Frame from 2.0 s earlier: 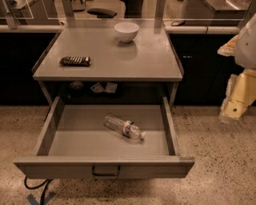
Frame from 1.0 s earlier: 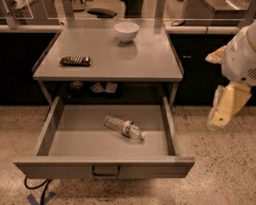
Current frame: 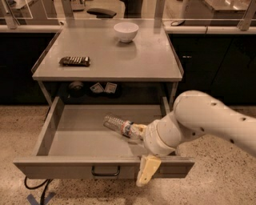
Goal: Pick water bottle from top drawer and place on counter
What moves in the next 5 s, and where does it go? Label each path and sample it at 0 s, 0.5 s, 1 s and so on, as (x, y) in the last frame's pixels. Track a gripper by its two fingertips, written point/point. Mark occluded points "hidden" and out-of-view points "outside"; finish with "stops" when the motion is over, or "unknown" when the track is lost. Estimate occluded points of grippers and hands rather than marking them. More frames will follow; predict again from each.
robot gripper with yellow fingers: (139, 184)/(132, 126) (138, 174)/(134, 117) (137, 163)/(135, 108) (135, 154)/(138, 101) (129, 145)/(143, 98) (124, 144)/(142, 101) (124, 141)/(144, 100) (113, 139)/(132, 98) (101, 137)/(120, 99) (107, 142)/(126, 102) (108, 144)/(127, 105)

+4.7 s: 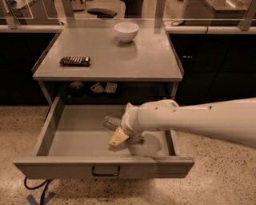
clear plastic water bottle: (124, 127) (124, 127) (124, 127) (124, 127) (122, 132) (123, 133) (128, 129) (136, 117) (140, 107) (138, 92) (133, 61)
robot gripper with yellow fingers: (110, 144)/(128, 104) (108, 143)/(126, 105) (106, 143)/(123, 108) (106, 144)/(120, 111) (106, 138)/(114, 120) (107, 136)/(113, 121) (111, 132)/(117, 117) (117, 121)/(125, 105) (121, 110)/(128, 93) (119, 96)/(126, 80) (112, 66)/(120, 49)

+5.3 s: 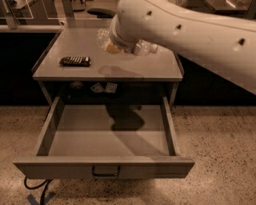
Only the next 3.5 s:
clear plastic water bottle: (126, 43) (116, 37) (115, 40) (119, 47) (123, 54) stops
robot gripper with yellow fingers: (107, 50)/(113, 33) (100, 44)/(105, 28) (100, 46)/(104, 31) (104, 52)/(108, 37) (108, 58)/(112, 43) (108, 58)/(112, 43) (108, 58)/(112, 42) (106, 64)/(114, 36)

